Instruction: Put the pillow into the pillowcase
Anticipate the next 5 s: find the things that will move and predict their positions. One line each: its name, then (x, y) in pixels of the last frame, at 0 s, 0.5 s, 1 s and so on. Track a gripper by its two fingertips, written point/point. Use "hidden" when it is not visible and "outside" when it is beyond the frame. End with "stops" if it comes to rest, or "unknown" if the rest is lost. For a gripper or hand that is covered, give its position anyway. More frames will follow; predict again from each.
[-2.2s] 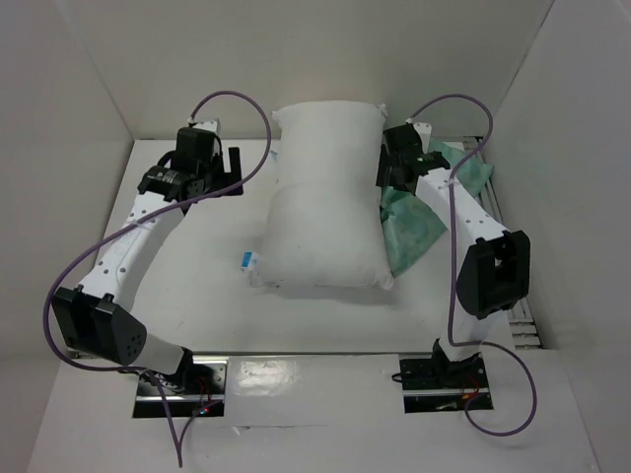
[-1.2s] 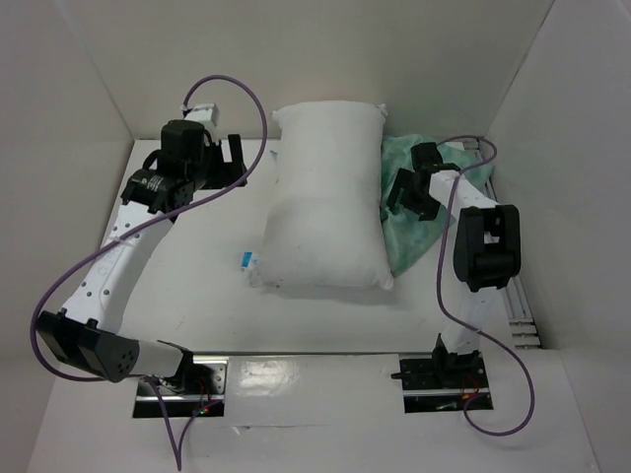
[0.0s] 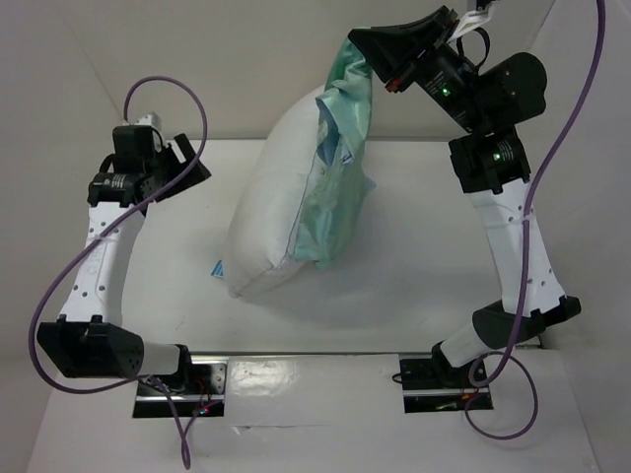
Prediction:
white pillow: (289, 197) (315, 212) (330, 219) (335, 221) stops
blue and green pillowcase: (337, 168) (391, 168) (388, 206) (373, 233) (373, 231) (362, 213) (339, 173) (315, 178) (289, 212) (268, 239) (267, 239)
robot's left gripper: (182, 187)/(210, 173) (241, 229)/(263, 217) (262, 221)/(278, 213) (219, 197)/(237, 180) (275, 204)/(293, 191) (283, 190)/(283, 190) (217, 99)/(217, 99) (36, 43)/(36, 43) (134, 85)/(134, 85) (132, 150)/(152, 128) (235, 183)/(258, 172)
robot's right gripper: (351, 29)/(351, 29) (423, 5)/(423, 5) (294, 100)/(294, 100) (290, 141)/(317, 139) (285, 225)/(319, 211) (321, 233)/(321, 233) (380, 97)/(380, 97) (415, 37)/(415, 37) (273, 70)/(273, 70) (298, 116)/(327, 110) (393, 156)/(425, 164)

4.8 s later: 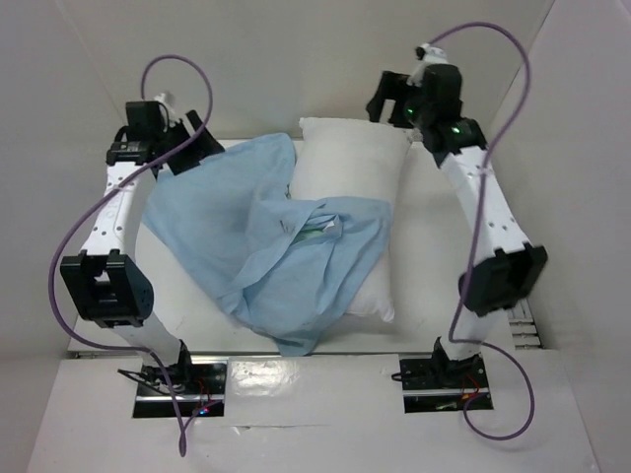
white pillow: (335, 221) (335, 221) (336, 215) (376, 213) (379, 213) (379, 213) (379, 213) (379, 213) (379, 213) (381, 212) (444, 215)
blue and green pillowcase: (266, 237) (268, 240) (274, 239) (301, 239) (297, 239) (295, 236) (288, 224) (257, 219) (256, 223) (256, 223) (256, 231)
robot's left gripper: (199, 162)/(222, 148) (272, 210)/(272, 210) (240, 172)/(240, 172) (253, 181)/(274, 169) (170, 207)/(194, 187) (170, 254)/(193, 234) (172, 218)/(172, 218) (132, 202)/(141, 188) (174, 180)/(200, 162) (225, 187)/(251, 176) (227, 190)/(254, 182)
robot's right gripper: (367, 107)/(399, 111) (371, 214)/(398, 223) (380, 204)/(380, 204) (424, 163)/(455, 175) (398, 173)/(431, 180) (366, 219)/(399, 220) (363, 205)/(363, 205) (285, 175)/(288, 175) (376, 159)/(412, 163) (405, 233)/(405, 233) (453, 199)/(484, 212)

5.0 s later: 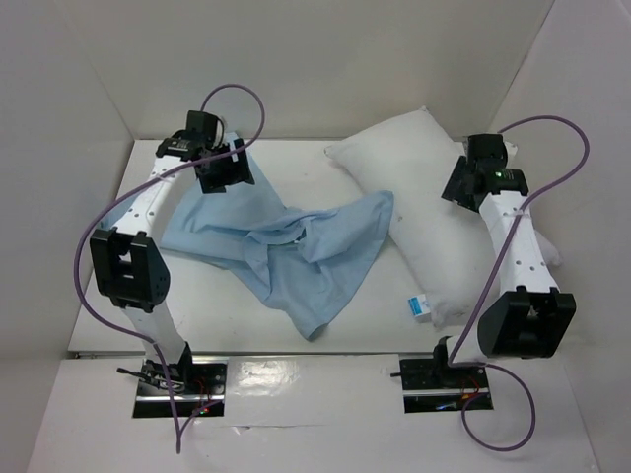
robot's left gripper: (227, 190)/(254, 182) (240, 232)/(265, 232) (237, 249)/(255, 245) (236, 244)/(236, 244) (247, 240)/(247, 240) (245, 212)/(274, 209) (235, 177)/(262, 168) (264, 193)/(270, 191) (249, 162)/(249, 162) (247, 142)/(256, 138) (253, 161)/(281, 159)
robot's right gripper: (453, 199)/(484, 211) (340, 204)/(371, 203) (355, 212)/(387, 211) (376, 198)/(376, 198) (373, 163)/(403, 169) (327, 188)/(359, 188) (322, 215)/(353, 213) (333, 238)/(357, 237) (346, 233)/(346, 233) (327, 212)/(349, 209) (332, 197)/(363, 196)

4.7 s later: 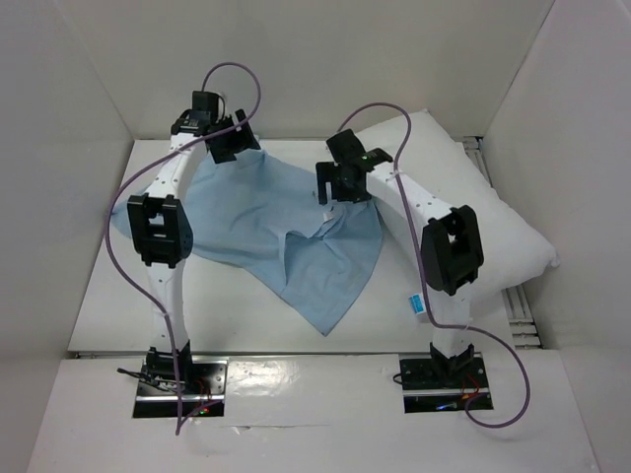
white pillow: (444, 215) (444, 215) (444, 215) (444, 215) (444, 215) (444, 215) (444, 215) (444, 215) (445, 215) (433, 227) (405, 258)
robot's left gripper: (237, 158)/(260, 147) (279, 195)/(307, 199) (276, 228)/(288, 230) (266, 202)/(266, 202) (265, 221)/(265, 221) (264, 220)/(264, 220) (257, 194)/(257, 194) (256, 194)/(256, 194) (259, 197)/(259, 197) (262, 196)/(262, 196) (257, 180)/(257, 180)
robot's right gripper: (323, 203)/(352, 201) (335, 213)/(368, 211) (327, 294)/(359, 288) (308, 306)/(328, 300) (291, 346)/(299, 338) (335, 251)/(345, 248) (334, 236)/(334, 236) (318, 199)/(350, 196) (382, 175)/(382, 175) (416, 155)/(416, 155) (377, 229)/(377, 229)

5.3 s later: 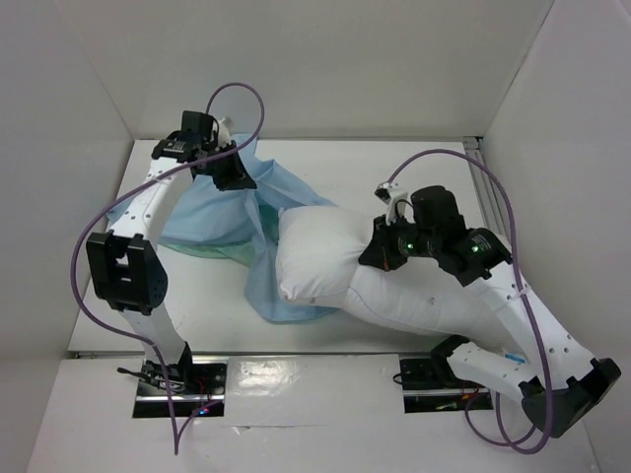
white pillow: (398, 279) (391, 282) (392, 277) (389, 261) (392, 248) (388, 250) (386, 252) (385, 252) (383, 245) (369, 225) (370, 225)
blue and green pillowcase: (253, 227) (248, 224) (246, 219) (246, 212) (247, 214) (247, 216) (247, 217) (248, 217) (247, 212) (240, 210) (240, 209)
robot's left gripper: (255, 186)/(255, 186) (252, 207)/(252, 207) (249, 207)/(249, 207) (254, 210)/(254, 210) (252, 212)/(252, 212) (259, 210)/(259, 210) (263, 215)/(263, 215) (261, 214)/(261, 214) (260, 216)/(260, 216) (258, 202)/(258, 202) (251, 209)/(265, 207)
robot's right gripper: (359, 259)/(359, 259) (312, 237)/(339, 219) (311, 252)/(311, 252) (325, 200)/(325, 200) (335, 177)/(335, 177) (324, 185)/(324, 185) (292, 185)/(325, 183) (270, 256)/(299, 235) (294, 216)/(294, 216) (276, 198)/(276, 198) (278, 204)/(278, 204)

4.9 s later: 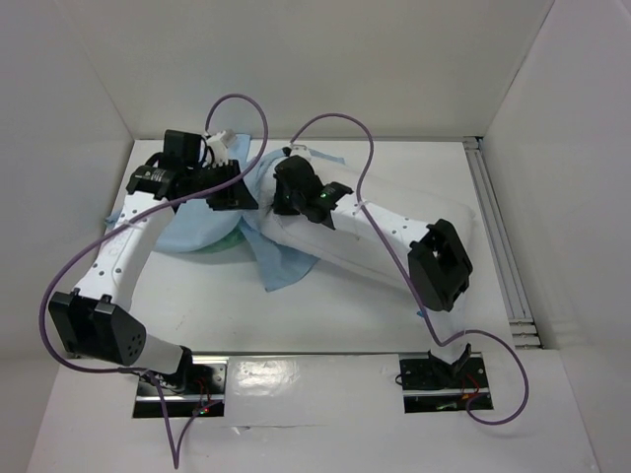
white pillow: (368, 225) (382, 225) (385, 227) (385, 228) (388, 228) (386, 228) (383, 228) (382, 227) (382, 223) stops
blue and green pillowcase: (240, 210) (245, 205) (246, 205) (246, 204) (259, 205) (259, 204) (257, 205) (255, 205) (254, 206) (252, 206) (252, 200)
robot's left gripper: (253, 207)/(259, 206) (254, 190)/(255, 190) (268, 178)/(286, 175) (288, 165)/(288, 165) (305, 184)/(305, 184) (295, 171)/(295, 171) (301, 176)/(301, 176) (306, 179)/(306, 179) (318, 179)/(318, 179) (297, 175)/(324, 176) (260, 248)/(262, 248)
robot's right gripper: (277, 204)/(277, 204) (291, 197)/(291, 197) (287, 210)/(287, 210) (284, 215)/(284, 215) (296, 201)/(296, 201) (291, 195)/(321, 197) (358, 131)/(391, 135) (342, 182)/(342, 182) (355, 155)/(355, 155) (348, 162)/(348, 162) (351, 159)/(351, 159)

